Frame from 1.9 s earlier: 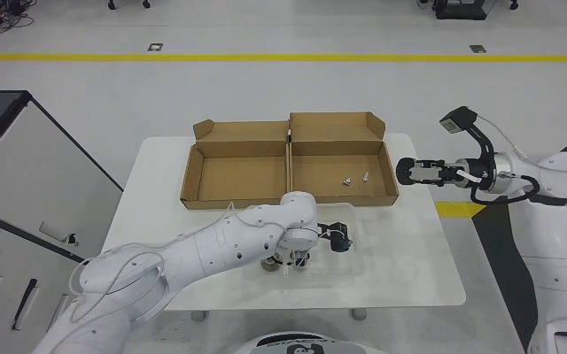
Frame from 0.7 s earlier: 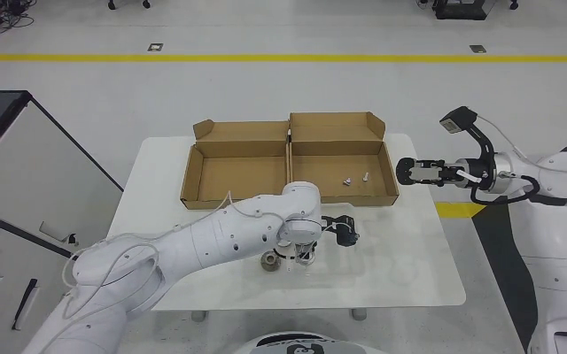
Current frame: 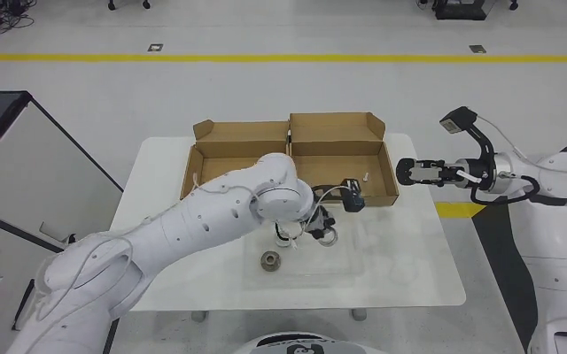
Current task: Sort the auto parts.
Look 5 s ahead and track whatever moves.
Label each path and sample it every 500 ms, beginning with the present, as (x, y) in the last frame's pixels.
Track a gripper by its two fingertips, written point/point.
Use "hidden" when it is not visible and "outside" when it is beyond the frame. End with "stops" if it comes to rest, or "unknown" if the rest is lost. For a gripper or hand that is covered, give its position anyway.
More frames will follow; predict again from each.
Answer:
silver metal ring: (328, 236) (332, 227) (324, 214) (318, 205) (293, 202) (246, 191) (213, 167) (228, 162) (247, 165) (266, 168) (226, 162)
robot's left gripper: (326, 229)/(326, 229) (335, 218)/(335, 218) (332, 208)/(332, 209) (328, 194)/(328, 194) (319, 184)/(319, 184) (230, 170)/(229, 171) (215, 145)/(214, 146) (266, 147)/(265, 148) (215, 123)/(214, 124) (287, 152)/(286, 152) (244, 143)/(243, 144)

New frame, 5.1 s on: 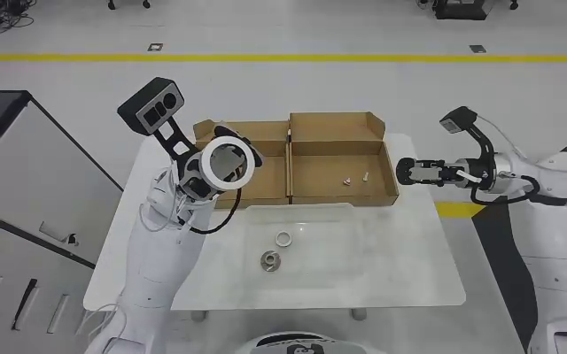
silver metal ring: (228, 163) (244, 141) (271, 127) (291, 117) (278, 138) (268, 154) (265, 166) (264, 174) stops
robot's left gripper: (245, 143)/(244, 144) (258, 125)/(257, 125) (291, 101)/(291, 102) (289, 112)/(289, 112) (271, 133)/(272, 134) (264, 148)/(264, 148) (260, 162)/(260, 162) (261, 172)/(262, 172) (252, 160)/(272, 179) (251, 128)/(281, 157) (273, 124)/(295, 165)

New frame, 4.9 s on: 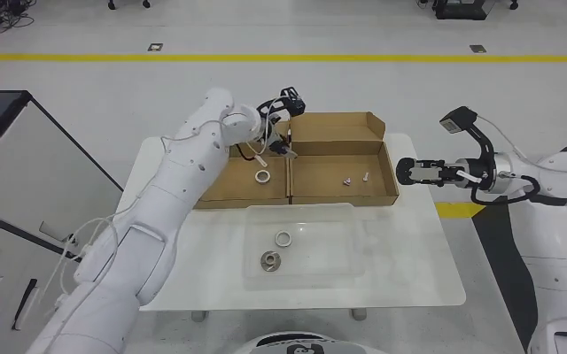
robot's left gripper: (271, 121)/(295, 158) (282, 155)/(302, 204) (289, 177)/(306, 228) (282, 199)/(296, 249) (282, 207)/(290, 249) (288, 206)/(293, 231) (295, 215)/(296, 243) (290, 227)/(290, 252) (291, 226)/(291, 250) stops

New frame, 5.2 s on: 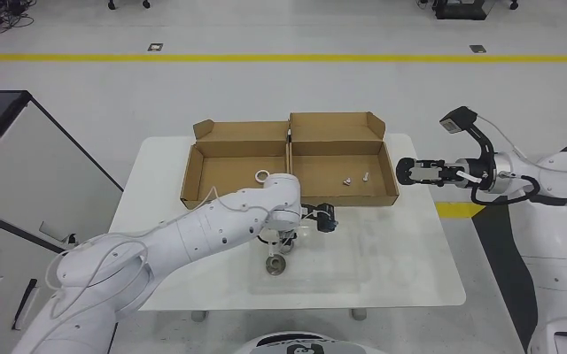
silver metal ring: (286, 246) (289, 248) (292, 250) (295, 252) (296, 250) (303, 241) (304, 222) (298, 199) (292, 176) (266, 176) (216, 157)
robot's left gripper: (289, 222)/(288, 244) (296, 231)/(294, 253) (296, 233)/(294, 252) (295, 233)/(294, 251) (294, 242)/(294, 243) (302, 231)/(302, 232) (311, 226)/(311, 226) (325, 198)/(325, 198) (302, 167)/(302, 167) (283, 160)/(282, 161) (218, 136)/(217, 137)

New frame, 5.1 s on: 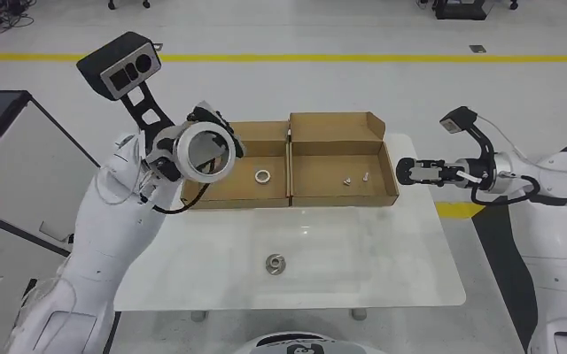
silver metal ring: (206, 152) (176, 132) (130, 114) (177, 124) (205, 139) (209, 135) (208, 125) (247, 112) (282, 113) (275, 126) (260, 142)
robot's left gripper: (228, 133)/(227, 134) (202, 112)/(201, 113) (157, 93)/(156, 94) (201, 104)/(200, 105) (202, 113)/(201, 114) (213, 115)/(212, 116) (201, 113)/(200, 114) (263, 98)/(263, 98) (290, 106)/(290, 106) (271, 122)/(272, 122) (255, 137)/(255, 137)

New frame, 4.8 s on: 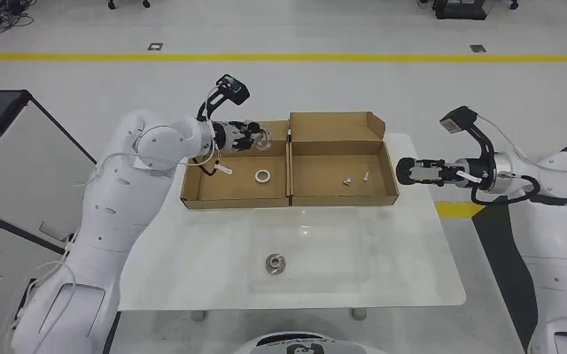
silver metal ring: (262, 139) (256, 146) (249, 152) (245, 168) (242, 175) (240, 176) (240, 177) (240, 177) (240, 177) (240, 177) hidden
robot's left gripper: (260, 135)/(260, 136) (249, 144)/(250, 145) (245, 151)/(246, 151) (240, 170)/(240, 170) (238, 172)/(238, 172) (239, 177)/(240, 177) (222, 163)/(257, 177) (226, 141)/(258, 163) (247, 139)/(272, 171) (250, 142)/(274, 175) (266, 149)/(286, 188)

